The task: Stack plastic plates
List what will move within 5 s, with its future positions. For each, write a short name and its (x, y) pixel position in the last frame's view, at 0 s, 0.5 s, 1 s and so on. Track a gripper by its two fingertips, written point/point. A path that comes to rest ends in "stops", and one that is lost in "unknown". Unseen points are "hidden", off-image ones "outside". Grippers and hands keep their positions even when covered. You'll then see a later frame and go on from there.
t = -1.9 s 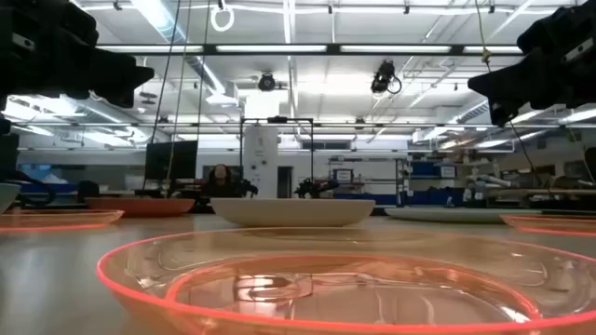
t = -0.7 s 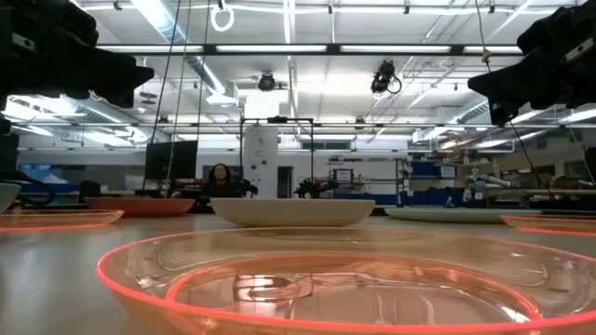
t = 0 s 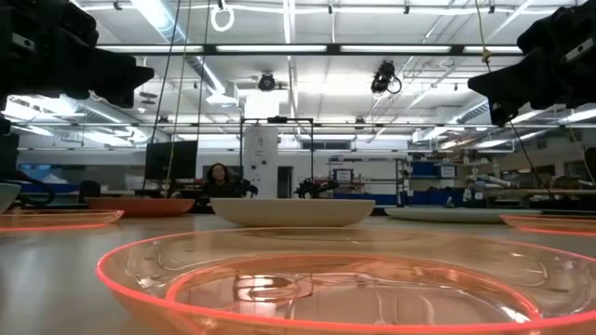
beige plate: (292, 212) (292, 212) (292, 212) (292, 212) (292, 212) (292, 212) (292, 212) (292, 212) (302, 206) (319, 196) (336, 162)
robot's left gripper: (153, 74)/(136, 64) (153, 74)/(136, 64) (153, 74)/(136, 64) (153, 74)/(136, 64) (153, 74)/(136, 64) (153, 74)/(136, 64) (151, 35)/(135, 22) (151, 1)/outside (222, 37)/(212, 26) (248, 97)/(238, 92) (290, 113)/(275, 122)
robot's right gripper: (468, 84)/(467, 85) (468, 84)/(467, 85) (466, 86)/(466, 86) (471, 31)/(471, 31) (459, 15)/(458, 16) (400, 25)/(394, 32) (387, 122)/(365, 120) (370, 188)/(347, 178) (363, 223)/(344, 210) (350, 200)/(349, 199) (366, 85)/(365, 85)

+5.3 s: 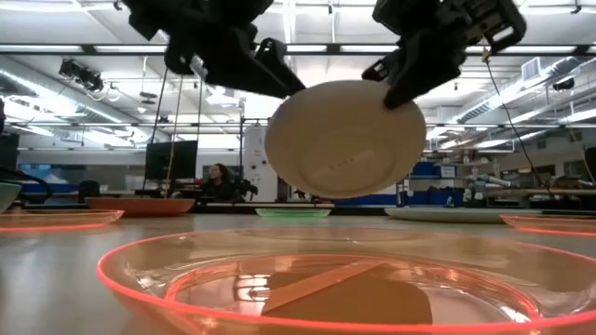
beige plate: (346, 139) (334, 139) (323, 139) (312, 139) (206, 137) (144, 163) (136, 181) (139, 194) (140, 201) stops
robot's left gripper: (304, 95)/(286, 93) (296, 120)/(282, 116) (290, 119)/(281, 118) (276, 124)/(275, 124) (206, 141)/(206, 141) (159, 168)/(159, 168) (165, 189)/(166, 190) (166, 189)/(171, 193) (192, 128)/(197, 125) (139, 26)/outside outside
robot's right gripper: (387, 107)/(385, 107) (378, 121)/(376, 121) (365, 113)/(364, 114) (356, 99)/(348, 103) outside/(372, 11) (370, 62)/(360, 68) (364, 79)/(354, 83) (362, 78)/(353, 85) (363, 79)/(355, 87) (405, 3)/(391, 34) outside

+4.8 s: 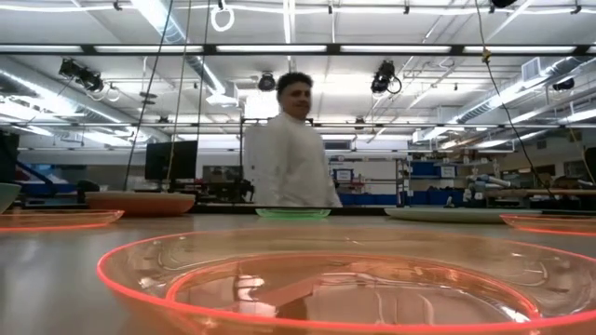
dark green plate: hidden hidden hidden hidden hidden hidden (571, 132) (497, 79) (412, 68) (377, 73) (297, 68)
robot's left gripper: outside outside outside outside outside outside outside outside outside (272, 35)/(246, 27) (236, 39)/(233, 38)

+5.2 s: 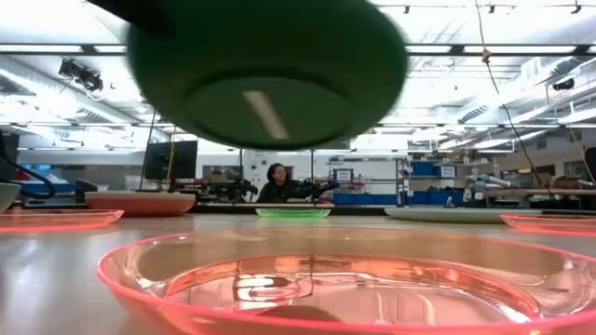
dark green plate: (267, 65) (56, 104) (20, 113) (17, 128) (8, 135) (4, 165) (18, 176) (19, 180) (19, 182) (19, 182) (24, 184)
sage green plate: (4, 197) (4, 197) (4, 197) (3, 197) (2, 196) (15, 207) (18, 207) (18, 207) (18, 207) (18, 207) (23, 208)
robot's left gripper: (165, 30)/(161, 29) outside outside outside outside outside outside outside outside outside outside

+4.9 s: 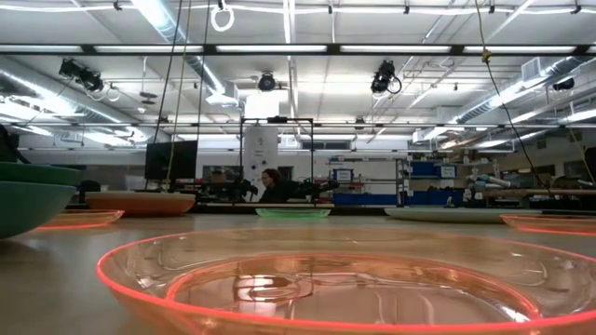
dark green plate: (19, 182) (57, 188) (47, 110) hidden (389, 71) (358, 134) (334, 145) (346, 137) (402, 155) (471, 182) (463, 193)
sage green plate: (18, 207) (55, 203) (112, 93) (302, 33) (389, 74) (357, 138) (334, 149) (346, 140) (402, 160) (470, 188) (463, 198)
robot's left gripper: outside outside outside outside (352, 33)/(349, 31) (307, 128)/(305, 129) (297, 125)/(295, 126) (304, 122)/(302, 123) (279, 98)/(273, 98) (245, 127)/(246, 126) (216, 155)/(222, 155)
robot's right gripper: outside outside outside outside outside (419, 59)/(406, 58) (375, 118)/(364, 112) (371, 131)/(366, 128) (419, 148)/(417, 147) (454, 194)/(454, 192) (449, 207)/(449, 201)

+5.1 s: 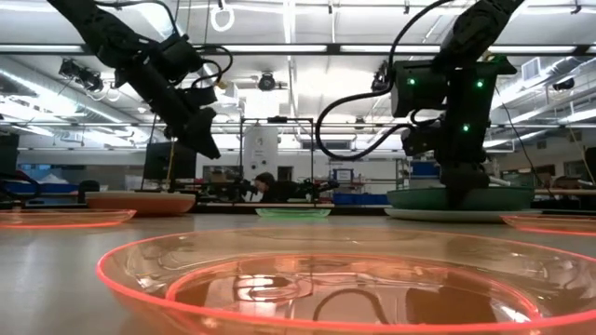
beige plate: (140, 201) (140, 201) (140, 201) (140, 201) (140, 201) (179, 184) (223, 165) (260, 152) (276, 157) (289, 159) (292, 155)
terracotta plate: (140, 207) (140, 207) (140, 207) (140, 207) (140, 207) (179, 190) (223, 170) (260, 157) (276, 162) (289, 164) (292, 160)
robot's left gripper: (213, 156)/(219, 156) (195, 170)/(201, 170) (181, 170)/(188, 170) (176, 173)/(191, 173) (170, 192)/(184, 198) (166, 206)/(170, 209) (195, 184)/(195, 184) (245, 129)/(244, 130) (227, 138)/(224, 138) (243, 149)/(240, 150) (258, 142)/(248, 146)
robot's right gripper: (450, 208)/(450, 200) (448, 186)/(447, 173) (446, 152)/(448, 144) (422, 124)/(426, 120) (401, 118)/(405, 117) (403, 113)/(404, 113) (390, 97)/(376, 90) (367, 102)/(345, 87) (355, 149)/(328, 128) (358, 172)/(334, 155) (350, 167)/(346, 164)

